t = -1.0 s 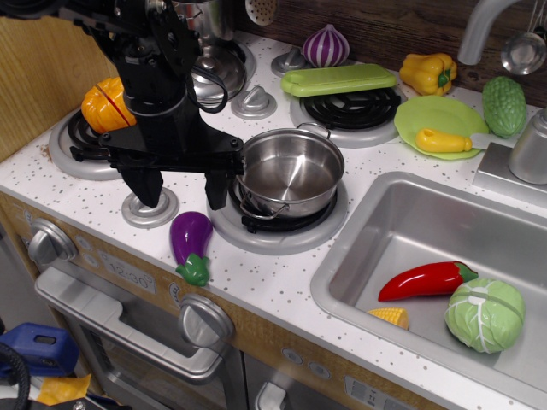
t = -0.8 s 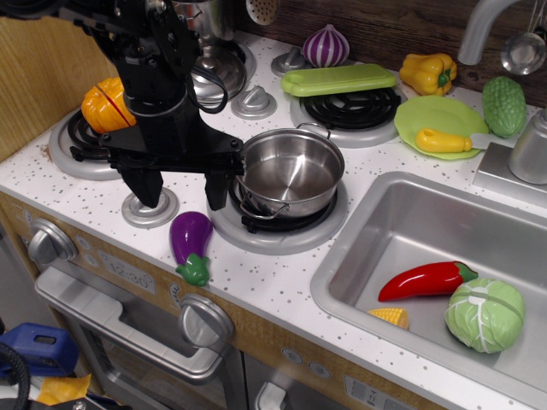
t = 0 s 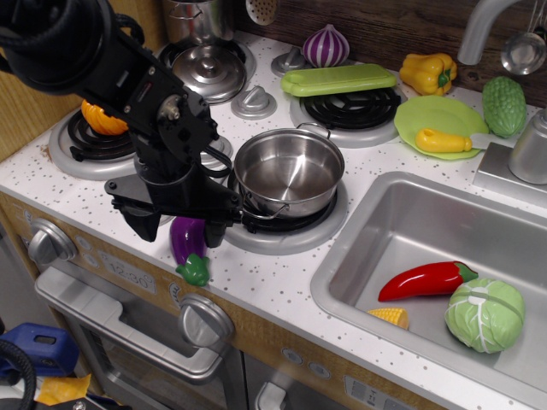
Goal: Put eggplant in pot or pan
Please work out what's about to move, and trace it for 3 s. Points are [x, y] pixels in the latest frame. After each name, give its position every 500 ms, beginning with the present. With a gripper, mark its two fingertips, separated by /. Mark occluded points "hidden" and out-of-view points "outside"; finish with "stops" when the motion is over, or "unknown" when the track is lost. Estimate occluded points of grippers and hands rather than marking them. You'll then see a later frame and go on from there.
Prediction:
purple toy eggplant: [191, 245] [191, 245] [191, 245] [186, 245] [183, 242] [181, 221] [207, 154]
black robot gripper: [150, 240]/[213, 247] [157, 251]/[218, 254] [155, 250]/[215, 257] [159, 250]/[211, 259] [160, 247]/[206, 254] [155, 222]/[205, 231] [181, 149]/[232, 160]

